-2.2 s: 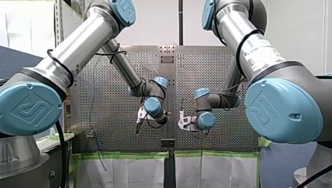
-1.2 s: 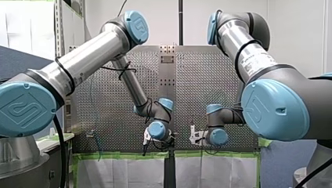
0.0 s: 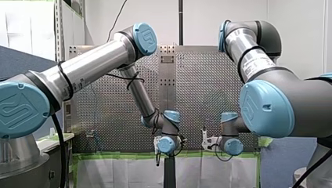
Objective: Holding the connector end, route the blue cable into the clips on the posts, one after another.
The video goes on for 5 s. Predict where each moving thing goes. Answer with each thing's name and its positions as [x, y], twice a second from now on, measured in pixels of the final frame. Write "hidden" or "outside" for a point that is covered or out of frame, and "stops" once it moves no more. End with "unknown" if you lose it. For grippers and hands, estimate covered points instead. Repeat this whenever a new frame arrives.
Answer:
blue cable: [133, 101] [134, 102] [136, 102] [137, 103] [139, 103] stops
robot's left gripper: [182, 141] [186, 143] [191, 143] [193, 138] [196, 136] [197, 135] [200, 135] stops
robot's right gripper: [215, 141] [218, 142] [220, 142] [229, 142] [227, 142] [231, 141] [232, 139] [234, 142] [233, 143] [231, 141] [229, 139]

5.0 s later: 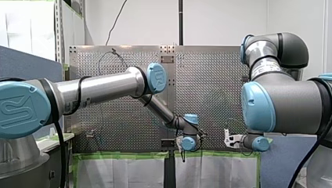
robot's left gripper: [200, 136] [200, 133] [196, 134] [195, 134] [192, 134] [194, 134] [194, 137] [199, 137] [199, 140] [202, 138] [206, 136]
robot's right gripper: [229, 139] [227, 136] [227, 132] [228, 130] stops

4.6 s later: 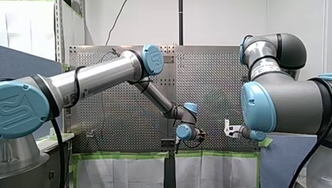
robot's left gripper: [203, 137] [205, 135] [206, 133] [204, 136] [203, 136] [202, 127] [197, 114] [192, 105] [187, 100] [183, 94] [177, 84]

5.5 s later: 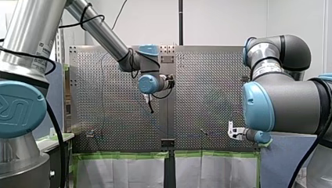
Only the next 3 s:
robot's left gripper: [173, 81] [167, 86] stops

